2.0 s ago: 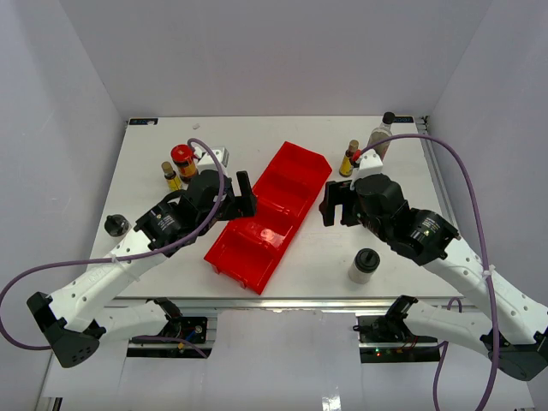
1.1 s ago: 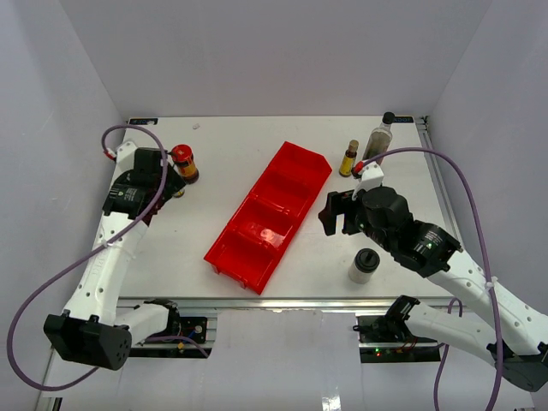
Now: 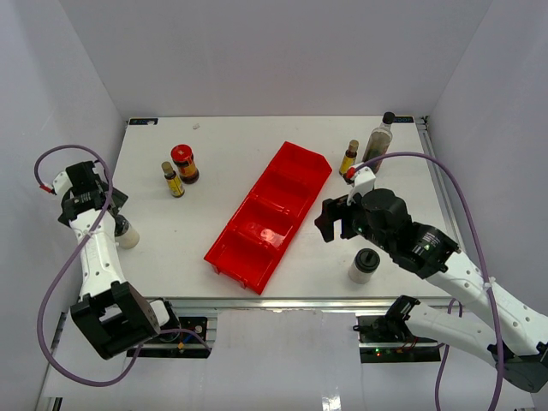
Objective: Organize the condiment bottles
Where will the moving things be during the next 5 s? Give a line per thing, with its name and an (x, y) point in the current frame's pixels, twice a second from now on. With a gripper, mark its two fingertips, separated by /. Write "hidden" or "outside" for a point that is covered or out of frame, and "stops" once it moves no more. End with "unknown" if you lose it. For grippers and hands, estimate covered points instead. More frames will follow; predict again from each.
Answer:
black-capped shaker with glossy lid: (123, 233) (123, 233) (123, 233) (123, 232) (135, 219) (209, 171) (222, 214) (230, 247) stops
robot's left gripper: (97, 231)/(115, 206) (105, 237)/(122, 213) (112, 241)/(126, 219) (115, 239)/(128, 222) (122, 220)/(140, 205) (195, 171)/(218, 166) (209, 213)/(233, 212) (216, 245)/(240, 244) (219, 247)/(242, 245) stops
robot's right gripper: (316, 220)/(342, 209) (314, 220)/(340, 208) (313, 220)/(339, 208) (313, 221)/(339, 209) (314, 222)/(340, 209) (317, 217)/(344, 206) (317, 219)/(345, 208) (317, 219)/(344, 208) (317, 219)/(344, 208) (319, 218)/(347, 207) (324, 222)/(353, 212)

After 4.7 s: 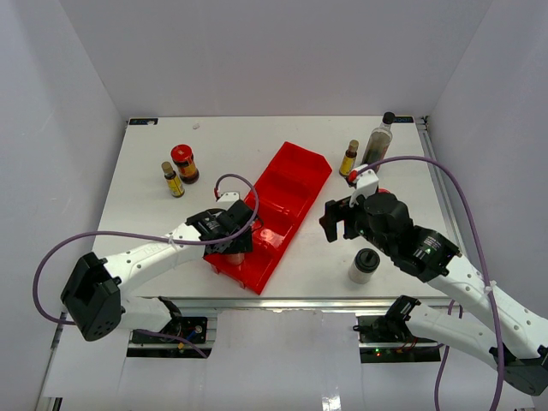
black-capped white shaker: (364, 266) (364, 266) (364, 266) (364, 266) (364, 266) (358, 262) (323, 257) (271, 252) (254, 251) (251, 255) (252, 256)
robot's left gripper: (220, 247)/(244, 246) (220, 239)/(249, 237) (229, 223)/(259, 221) (216, 214)/(247, 210) (209, 218)/(239, 213) (205, 218)/(235, 212) (189, 199)/(218, 189) (175, 188)/(200, 175) (166, 189)/(191, 175) (159, 189)/(184, 174) (157, 188)/(182, 174)
robot's right gripper: (320, 219)/(348, 208) (334, 225)/(364, 219) (351, 240)/(383, 238) (354, 252)/(385, 256) (352, 258)/(382, 264) (354, 258)/(376, 261) (309, 233)/(331, 226) (265, 253)/(281, 238) (251, 253)/(266, 237) (245, 259)/(260, 243) (243, 259)/(259, 243)

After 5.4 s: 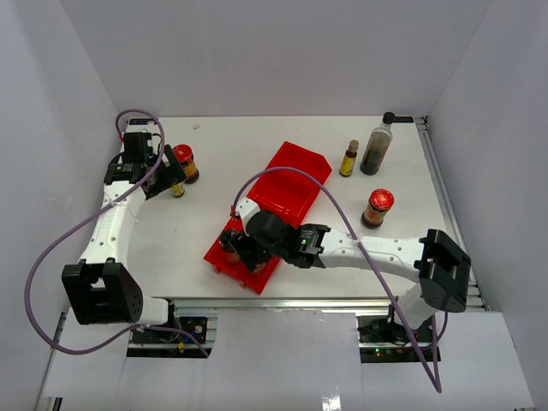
small yellow-label bottle: (172, 179) (172, 179) (172, 179) (172, 179) (170, 182) (176, 188) (215, 181) (247, 186) (251, 200) (248, 210) (248, 211)
robot's left gripper: (157, 192)/(182, 179) (155, 177)/(177, 166) (159, 182)/(180, 173) (160, 176)/(176, 170) (163, 175)/(172, 172) (160, 183)/(170, 180) (204, 167)/(213, 166) (242, 182)/(252, 182) (244, 194)/(254, 194) (239, 202)/(256, 203) (239, 192)/(266, 194)
robot's right gripper: (240, 257)/(259, 239) (246, 247)/(266, 227) (272, 234)/(294, 213) (279, 234)/(302, 213) (282, 236)/(305, 215) (285, 235)/(308, 215) (286, 236)/(309, 217) (287, 235)/(311, 217) (287, 233)/(312, 215) (288, 232)/(314, 213) (296, 211)/(324, 197)

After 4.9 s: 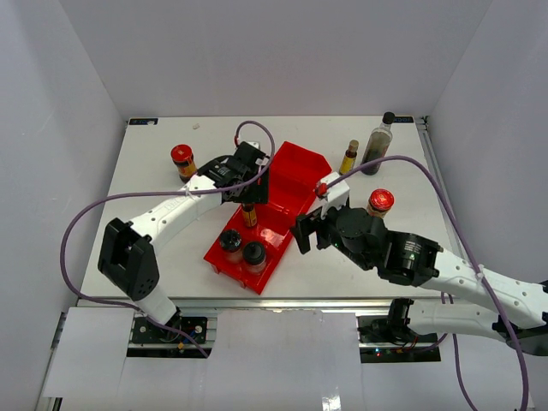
small yellow-label bottle: (349, 159) (349, 159) (349, 159) (349, 159) (349, 159) (350, 159) (344, 165) (317, 189) (294, 208) (275, 217) (271, 222)
robot's left gripper: (237, 198)/(263, 199) (233, 172)/(262, 172) (188, 186)/(216, 179) (189, 189)/(217, 184) (188, 189)/(216, 183) (188, 189)/(216, 183) (187, 188)/(215, 182) (184, 184)/(211, 177) (163, 183)/(188, 171) stops
robot's right gripper: (291, 225)/(319, 208) (328, 161)/(358, 158) (340, 146)/(366, 145) (341, 145)/(364, 144) (346, 144)/(363, 144) (349, 145)/(361, 144) (351, 147)/(360, 147) (319, 157)/(328, 154) (285, 194)/(293, 189) (267, 204)/(275, 198) (263, 210)/(270, 204)

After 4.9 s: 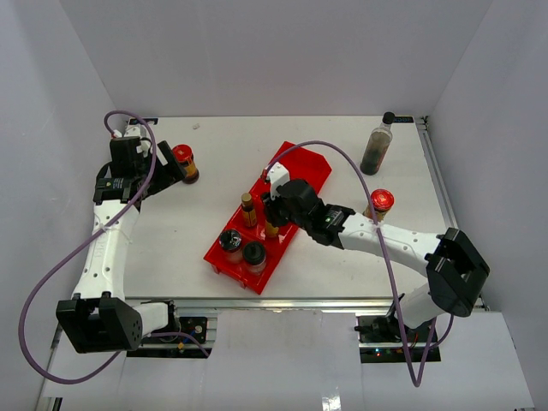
red-lidded sauce jar: (185, 164) (185, 164) (185, 164) (186, 163) (186, 163) (186, 162) (190, 161) (212, 158) (234, 156) (258, 159) (272, 170)
robot's left gripper: (161, 184)/(185, 172) (162, 185)/(186, 172) (160, 172)/(184, 161) (165, 161)/(188, 152) (165, 159)/(189, 150) (174, 151)/(198, 145) (174, 160)/(198, 154) (176, 160)/(196, 155) (215, 151)/(236, 151) (250, 147)/(272, 152) (260, 164)/(282, 170)
robot's right gripper: (264, 209)/(272, 204) (259, 208)/(269, 200) (263, 204)/(279, 192) (291, 184)/(313, 171) (297, 188)/(320, 175) (297, 190)/(320, 177) (300, 190)/(323, 177) (303, 188)/(327, 175) (306, 189)/(330, 176) stops

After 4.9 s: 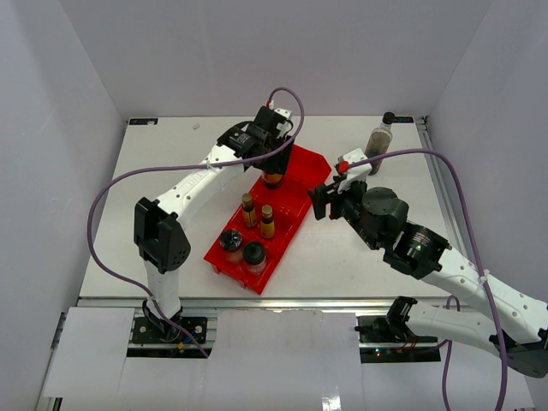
red-lidded sauce jar: (272, 169) (273, 176) (272, 182) stops
red-lidded sauce jar: hidden (377, 209) (377, 209) (377, 209) (377, 209) (377, 209) (375, 209) (367, 207) (337, 202) (311, 190) (298, 190)
robot's left gripper: (260, 162)/(282, 168) (261, 171)/(282, 177) (262, 174)/(282, 180) (262, 161)/(288, 167) (243, 146)/(273, 149) (207, 169)/(236, 168) (209, 172)/(238, 170) (209, 175)/(238, 174) (208, 175)/(237, 173) stops
robot's right gripper: (308, 189)/(333, 177) (310, 190)/(335, 178) (312, 193)/(337, 181) (321, 194)/(347, 186) (368, 190)/(396, 194) (370, 204)/(400, 210) (369, 205)/(391, 208) (364, 206)/(386, 207) (333, 200)/(354, 195) (305, 192)/(324, 184) (291, 187)/(310, 179)

